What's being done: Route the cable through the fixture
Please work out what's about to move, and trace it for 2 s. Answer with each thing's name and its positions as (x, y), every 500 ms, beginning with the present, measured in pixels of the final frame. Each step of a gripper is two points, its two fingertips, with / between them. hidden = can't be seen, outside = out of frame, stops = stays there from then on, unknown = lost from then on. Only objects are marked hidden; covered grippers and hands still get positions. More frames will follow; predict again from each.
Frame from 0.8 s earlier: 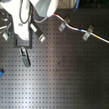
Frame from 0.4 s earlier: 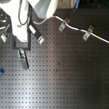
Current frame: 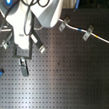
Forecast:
white cable with colored bands: (54, 19) (54, 20) (54, 21) (53, 20) (52, 21)
robot's right gripper: (31, 30)/(31, 28) (30, 33)/(31, 31) (29, 35)/(29, 33) (26, 32)/(26, 31) (25, 31)/(25, 30)

